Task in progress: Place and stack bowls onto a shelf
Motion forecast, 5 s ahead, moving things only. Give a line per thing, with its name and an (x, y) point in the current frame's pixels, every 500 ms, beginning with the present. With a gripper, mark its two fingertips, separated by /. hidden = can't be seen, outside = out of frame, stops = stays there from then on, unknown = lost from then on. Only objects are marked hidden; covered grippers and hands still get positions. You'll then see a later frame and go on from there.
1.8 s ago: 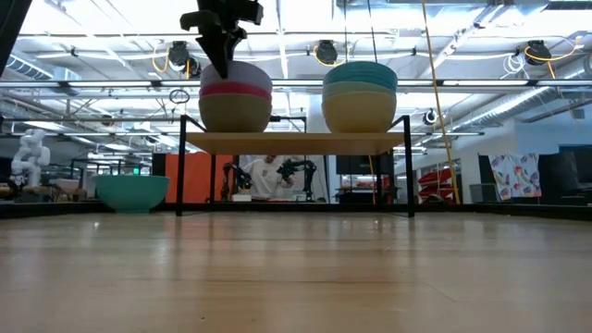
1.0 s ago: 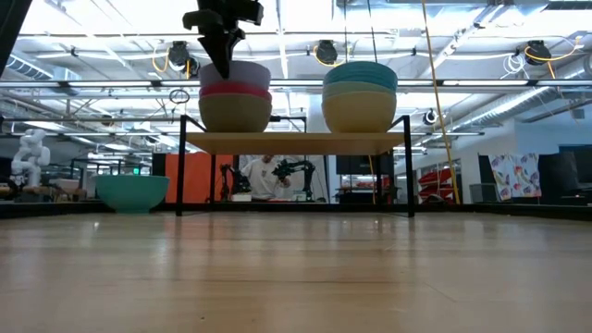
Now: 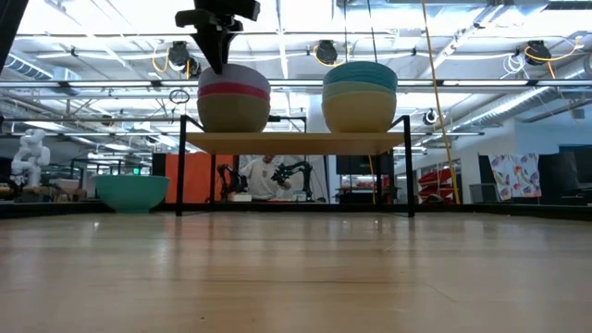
robot's left gripper: (222, 73)/(217, 73) (233, 53)/(231, 54) (234, 55)/(234, 55) (233, 60)/(233, 60) (231, 70)/(231, 71) (232, 17)/(232, 17) (216, 22)/(216, 22) (215, 22)/(215, 22) (210, 15)/(210, 15) (167, 16)/(167, 16) (82, 20)/(82, 20)
robot's right gripper: outside outside outside outside outside (383, 18)/(382, 20) (362, 60)/(362, 60) (360, 78)/(361, 77) (376, 43)/(378, 43) (410, 8)/(412, 9) (416, 12)/(418, 13)

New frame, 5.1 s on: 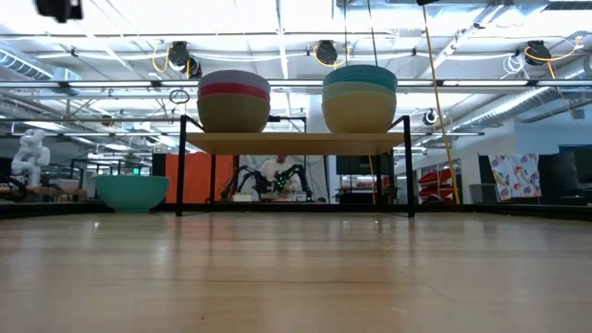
orange bowl: hidden hidden hidden hidden hidden hidden (18, 88) (111, 43) (183, 23) (226, 29) (229, 55)
robot's left gripper: (59, 25)/(58, 24) outside outside outside outside outside outside (101, 83)/(101, 82) (189, 24)/(189, 24) (205, 39)/(205, 39) (208, 64)/(209, 63)

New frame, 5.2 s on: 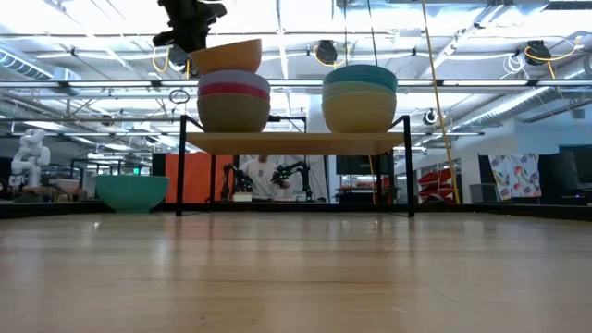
orange bowl: (228, 62) (221, 72) (224, 76) (228, 79) (232, 76) (230, 79) (228, 82) (230, 84) (231, 85) stops
robot's left gripper: (205, 67)/(205, 67) (202, 75)/(202, 75) (202, 77)/(204, 76) (209, 72)/(213, 70) (220, 69)/(223, 66) (216, 72)/(219, 70) (220, 70)/(223, 68) (220, 71)/(223, 69) stops

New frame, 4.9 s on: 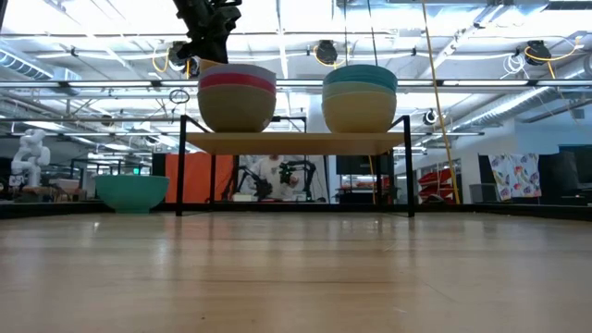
orange bowl: (233, 85) (239, 69) (235, 84) (235, 84) (235, 84) (235, 84) (236, 82) (237, 77) stops
robot's left gripper: (224, 74)/(227, 71) (227, 72)/(227, 72) (226, 73)/(231, 69) (226, 59)/(231, 55) (231, 57)/(231, 57) (228, 59)/(229, 59) (237, 75)/(237, 75) (246, 90)/(246, 90) (235, 39)/(235, 39) (238, 29)/(238, 29) (248, 55)/(248, 55)

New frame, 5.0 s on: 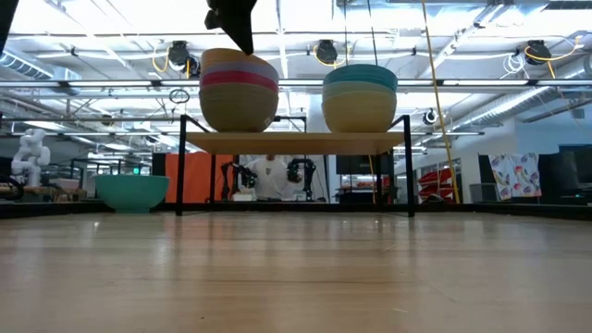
robot's left gripper: (248, 55)/(248, 55) (240, 68)/(240, 68) (238, 75)/(238, 75) (236, 67)/(236, 67) (207, 43)/(207, 43) (189, 41)/(189, 41) (169, 55)/(170, 56) (159, 60)/(168, 61) (139, 81)/(152, 83) (93, 111)/(108, 115) (94, 136)/(110, 139)

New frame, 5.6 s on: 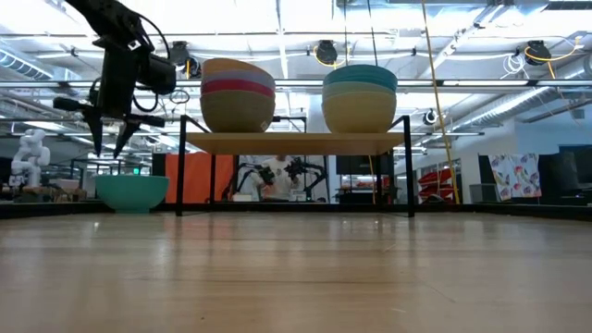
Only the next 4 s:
robot's left gripper: (99, 157)/(114, 158) (102, 176)/(117, 177) (118, 173)/(132, 172) (116, 168)/(130, 167) (106, 169)/(121, 169) (101, 169)/(116, 169) (99, 169)/(114, 169) (104, 175)/(118, 175) (100, 181)/(116, 182)

